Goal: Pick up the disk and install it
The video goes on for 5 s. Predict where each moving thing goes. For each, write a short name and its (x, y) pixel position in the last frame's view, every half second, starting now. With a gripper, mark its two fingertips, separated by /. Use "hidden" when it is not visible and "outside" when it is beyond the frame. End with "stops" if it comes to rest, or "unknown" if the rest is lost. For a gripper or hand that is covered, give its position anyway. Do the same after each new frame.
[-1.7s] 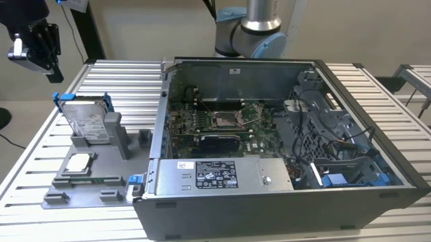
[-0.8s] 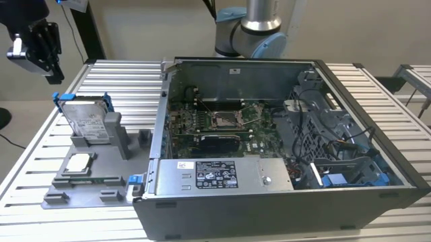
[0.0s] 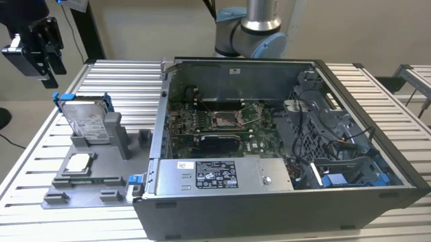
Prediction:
gripper: (57, 81)/(57, 81) (57, 81)/(57, 81) (57, 81)/(57, 81) (61, 63)/(46, 88) (62, 65)/(47, 90) (63, 68)/(49, 94) (65, 71)/(51, 96) (65, 73)/(52, 98) stops

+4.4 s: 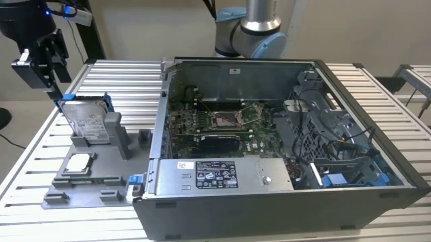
gripper: (66, 73)/(52, 99) (66, 75)/(53, 100) (67, 76)/(54, 101) (67, 77)/(54, 103) (68, 78)/(55, 103) (68, 78)/(55, 104) (68, 78)/(55, 104) stops

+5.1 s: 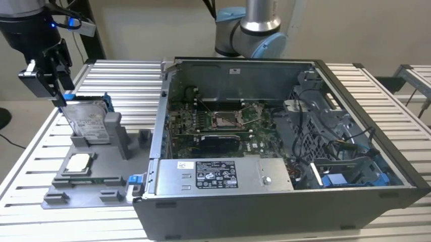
gripper: (69, 81)/(57, 107) (70, 82)/(57, 108) (70, 83)/(58, 109) (71, 84)/(59, 110) (72, 83)/(60, 108) (74, 85)/(63, 110) (75, 87)/(64, 112) (76, 90)/(66, 115) stops

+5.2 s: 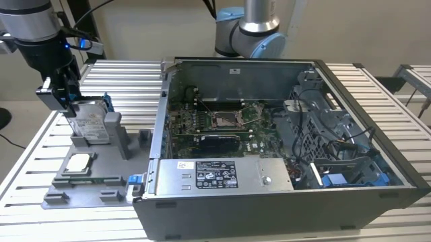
gripper: (78, 93)/(67, 118) (78, 94)/(68, 119) (78, 94)/(68, 119) (78, 94)/(68, 119) (78, 94)/(68, 119) (75, 110)/(75, 110) stops

